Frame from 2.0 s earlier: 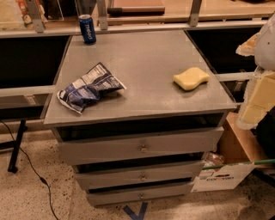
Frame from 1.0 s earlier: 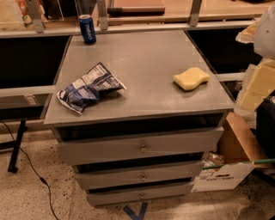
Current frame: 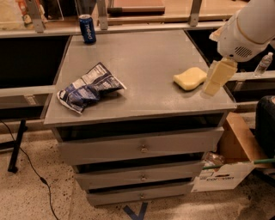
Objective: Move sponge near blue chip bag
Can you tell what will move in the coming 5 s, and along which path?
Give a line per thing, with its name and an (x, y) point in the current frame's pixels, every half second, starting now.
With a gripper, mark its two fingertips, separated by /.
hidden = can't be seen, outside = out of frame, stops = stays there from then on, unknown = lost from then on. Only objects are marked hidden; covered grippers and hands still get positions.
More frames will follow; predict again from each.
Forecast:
robot gripper: (205, 95)/(210, 37) (194, 93)/(202, 41) (182, 92)/(193, 46) (165, 89)/(178, 50) (163, 86)/(174, 54) (169, 81)/(182, 47) (175, 76)/(190, 40) (176, 78)/(191, 41) (179, 82)/(194, 45) (182, 86)/(197, 50) (183, 86)/(196, 54)

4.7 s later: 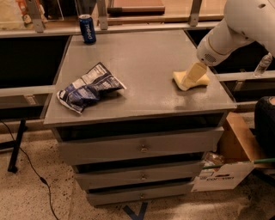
yellow sponge: (191, 79) (191, 79) (192, 79) (193, 76) (195, 72) (194, 72) (192, 71) (188, 66) (174, 68) (159, 72) (145, 75)
robot gripper: (183, 87)/(198, 51) (183, 85)/(196, 55) (183, 84)/(194, 58) (183, 81)/(191, 61) (183, 79)/(187, 64) (182, 78)/(186, 65) (180, 77)/(185, 64) (178, 74)/(181, 59) (165, 77)/(167, 62) (152, 81)/(153, 65) (140, 85)/(139, 69)

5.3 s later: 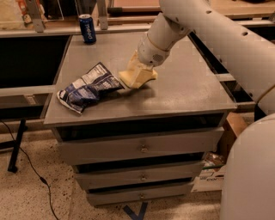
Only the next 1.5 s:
yellow sponge: (137, 78) (132, 81) (131, 81) (132, 84)
robot gripper: (133, 87)/(131, 71) (128, 91)/(126, 73) (127, 91)/(124, 73) (134, 99)/(121, 59)

